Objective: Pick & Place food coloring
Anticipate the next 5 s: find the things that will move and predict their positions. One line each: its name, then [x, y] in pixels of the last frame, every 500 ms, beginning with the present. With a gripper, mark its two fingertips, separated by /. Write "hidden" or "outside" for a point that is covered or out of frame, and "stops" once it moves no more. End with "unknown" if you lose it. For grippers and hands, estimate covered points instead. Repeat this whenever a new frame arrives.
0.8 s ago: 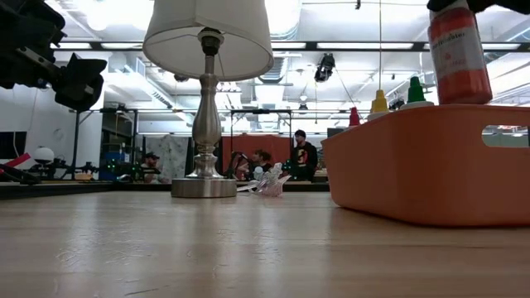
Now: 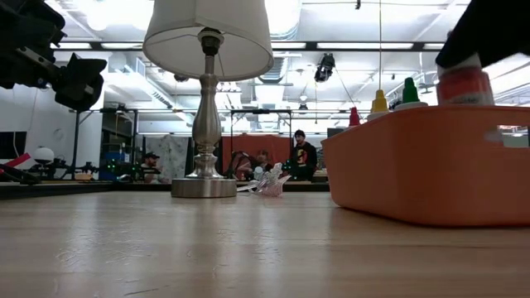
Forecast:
red food coloring bottle: [465, 103] [459, 128] [457, 138] stops
robot's right gripper: [439, 65]/[441, 75] [436, 92]/[438, 101] [434, 63]/[434, 82] outside/[423, 9] outside/[390, 12] [415, 35]/[418, 56] [433, 76]/[434, 95] [439, 94]/[438, 115] [437, 76]/[436, 105] [433, 79]/[433, 108] [430, 56]/[428, 97]

